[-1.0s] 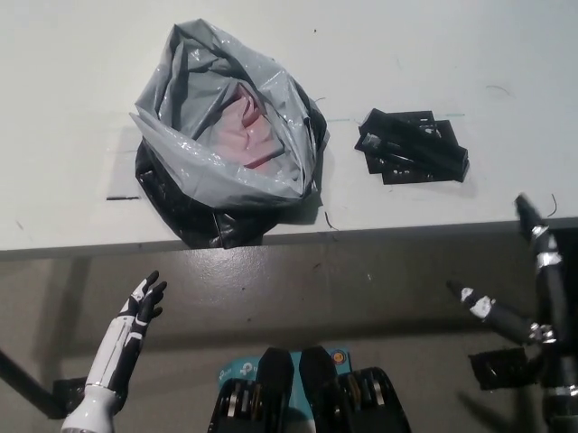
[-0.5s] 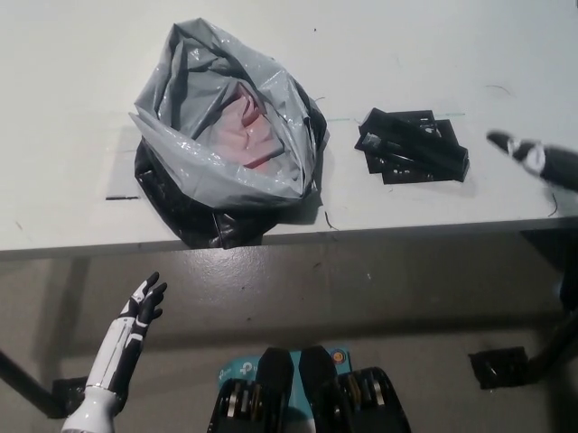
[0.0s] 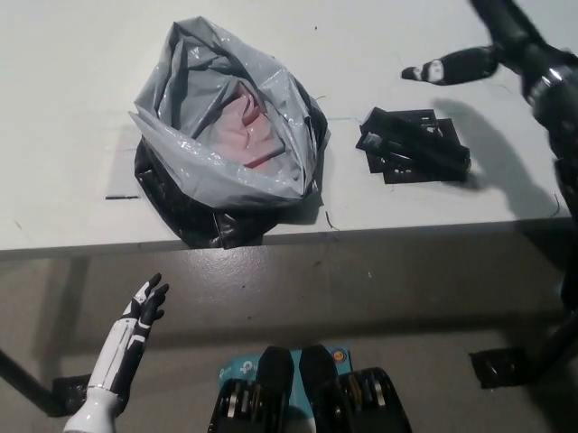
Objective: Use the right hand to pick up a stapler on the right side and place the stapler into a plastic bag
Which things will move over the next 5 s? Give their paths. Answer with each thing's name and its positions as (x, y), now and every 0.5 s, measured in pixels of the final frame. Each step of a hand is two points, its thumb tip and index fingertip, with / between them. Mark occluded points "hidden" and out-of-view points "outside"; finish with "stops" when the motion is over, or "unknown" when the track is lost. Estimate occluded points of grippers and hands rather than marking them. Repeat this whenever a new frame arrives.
black stapler: (414, 146) (414, 146) (414, 146) (414, 146) (414, 146) (415, 147) (419, 142) (416, 98) (339, 16) (230, 46) (219, 105)
left robot hand: (162, 312)/(159, 275) (167, 311)/(165, 274) (169, 307)/(167, 271) (172, 305)/(172, 271) (176, 308)/(177, 273) (176, 308)/(177, 274) (175, 308)/(176, 274) (175, 309)/(176, 277) (174, 314)/(175, 281) stops
right robot hand: (403, 74)/(438, 0) (393, 126)/(385, 36) (408, 165)/(405, 82) (416, 177)/(413, 100) (398, 180)/(400, 106) (395, 152)/(416, 121) (395, 143)/(416, 114) (403, 92)/(422, 78) outside (192, 57)/(213, 31) (200, 101)/(223, 68)

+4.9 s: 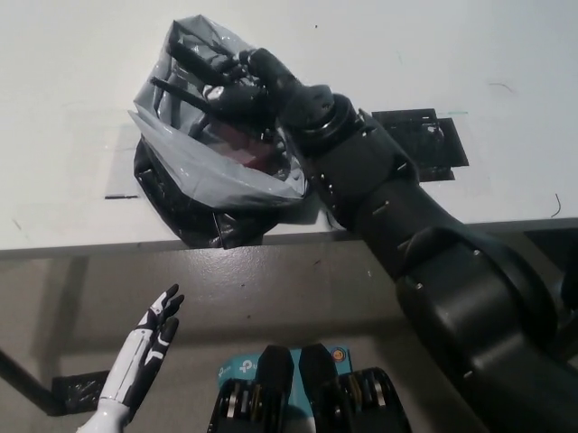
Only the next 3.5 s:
black stapler: (214, 92) (239, 156) stops
left robot hand: (174, 319)/(176, 286) (181, 313)/(183, 279) (184, 314)/(187, 281) (185, 316)/(187, 283) (186, 315)/(187, 286) (187, 300)/(188, 272) (185, 297)/(186, 269) (180, 299)/(182, 268)
right robot hand: (201, 92)/(221, 66) (198, 136)/(228, 78) (193, 122)/(212, 33) (177, 1)/(217, 0) (347, 126)/(381, 43) (411, 265)/(458, 155) (405, 343)/(449, 251) (399, 362)/(434, 280)

